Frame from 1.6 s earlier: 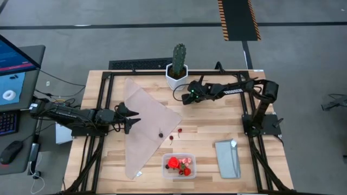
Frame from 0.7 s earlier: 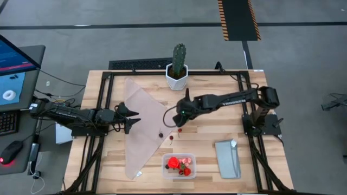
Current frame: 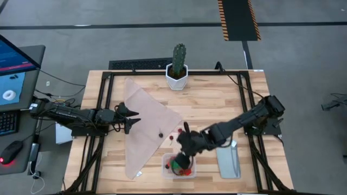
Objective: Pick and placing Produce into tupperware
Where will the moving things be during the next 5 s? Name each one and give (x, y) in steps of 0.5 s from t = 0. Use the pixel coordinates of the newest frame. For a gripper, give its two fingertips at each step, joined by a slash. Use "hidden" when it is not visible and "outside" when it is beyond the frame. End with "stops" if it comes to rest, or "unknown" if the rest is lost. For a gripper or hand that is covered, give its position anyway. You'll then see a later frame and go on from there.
green toy watermelon: (177, 164) (178, 166) (179, 168) stops
robot's right gripper: (175, 159)/(181, 148) (176, 151)/(185, 141) (172, 138)/(179, 125) (170, 125)/(177, 114) (177, 127)/(183, 115) (183, 134)/(186, 122) (181, 136)/(182, 124) (183, 132)/(183, 122) (185, 124)/(186, 115) (184, 130)/(185, 121) (182, 132)/(183, 123)

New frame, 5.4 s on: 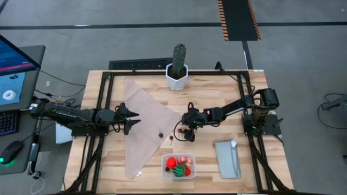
red cherry: (179, 131) (179, 131) (179, 131) (179, 131) (179, 131) (179, 131) (179, 131) (178, 136) (175, 151) (172, 167) (170, 173)
robot's right gripper: (181, 132)/(182, 124) (180, 133)/(182, 125) (180, 132)/(182, 123) (181, 133)/(183, 124) (180, 134)/(182, 126) (178, 135)/(180, 128) (179, 133)/(179, 131) (177, 135)/(177, 133) (175, 155)/(175, 153) (170, 169)/(170, 161) (171, 159)/(172, 146)

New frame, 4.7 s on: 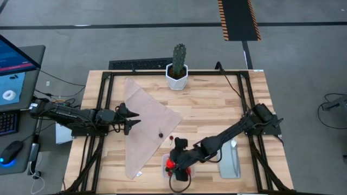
dark purple cherry: (161, 135) (161, 135) (161, 135) (161, 135) (161, 135) (161, 135) (161, 135) (156, 132) (155, 132) stops
robot's left gripper: (140, 115)/(141, 120) (140, 115)/(141, 120) (139, 112)/(141, 117) (142, 113)/(142, 119) (148, 122)/(148, 127) (158, 129)/(159, 136) (162, 131)/(162, 137) (160, 128)/(161, 134) (160, 130)/(160, 133) (160, 130)/(161, 136) (158, 126)/(160, 133)
robot's right gripper: (170, 169)/(170, 158) (179, 146)/(182, 133) (195, 140)/(199, 129) (198, 137)/(203, 127) (199, 137)/(203, 128) (199, 141)/(203, 131) (202, 144)/(205, 134) stops

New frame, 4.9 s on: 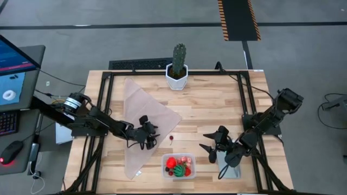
dark purple cherry: (153, 132) (152, 132) (151, 132) (155, 134) (159, 137) (162, 145) (164, 158) stops
robot's left gripper: (159, 128)/(160, 135) (152, 126)/(154, 133) (151, 127)/(154, 134) (152, 129)/(153, 132) (158, 132)/(159, 136) (165, 142)/(165, 146) (165, 162)/(164, 166) (169, 160)/(168, 165) (170, 152)/(169, 161) (166, 126)/(168, 133) (169, 124)/(171, 131)
robot's right gripper: (199, 144)/(203, 135) (199, 145)/(203, 135) (199, 145)/(203, 135) (199, 145)/(203, 135) (199, 144)/(203, 135) (199, 144)/(202, 135) (199, 144)/(202, 135) (199, 144)/(202, 135) (199, 144)/(202, 135) (199, 139)/(204, 130) (218, 129)/(220, 118)

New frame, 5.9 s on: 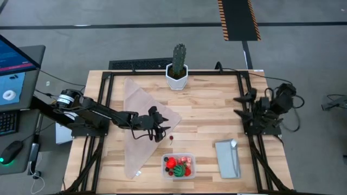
red cherry: (171, 138) (171, 138) (171, 138) (171, 138) (171, 138) (171, 138) (171, 138) (171, 138) (172, 140) (174, 142) (175, 145)
robot's left gripper: (169, 121)/(170, 127) (170, 120)/(171, 127) (166, 120)/(168, 126) (168, 126)/(169, 133) (171, 130)/(171, 137) (171, 134)/(171, 141) (171, 134)/(171, 141) (173, 135)/(173, 141) (173, 137)/(173, 139) (176, 134)/(176, 135) (177, 140)/(177, 141)
robot's right gripper: (234, 111)/(233, 100) (222, 106)/(226, 96) (220, 101)/(226, 94) stops

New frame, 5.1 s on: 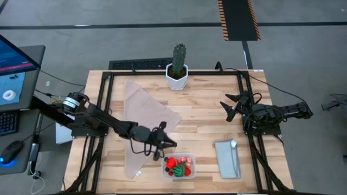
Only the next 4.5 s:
red cherry: (175, 145) (179, 159) hidden (177, 159) stops
robot's left gripper: (177, 144)/(176, 145) (179, 162)/(179, 163) (183, 162)/(182, 168) (174, 158)/(173, 169) (147, 140)/(145, 150) (138, 126)/(137, 135) (132, 115)/(132, 124) (129, 109)/(130, 118) (132, 107)/(134, 115) (133, 107)/(134, 115)
robot's right gripper: (220, 102)/(226, 94) (220, 102)/(226, 94) (220, 102)/(226, 94) (220, 102)/(226, 94) (220, 102)/(226, 94) (220, 102)/(226, 94) (218, 108)/(222, 98) (223, 126)/(220, 115) stops

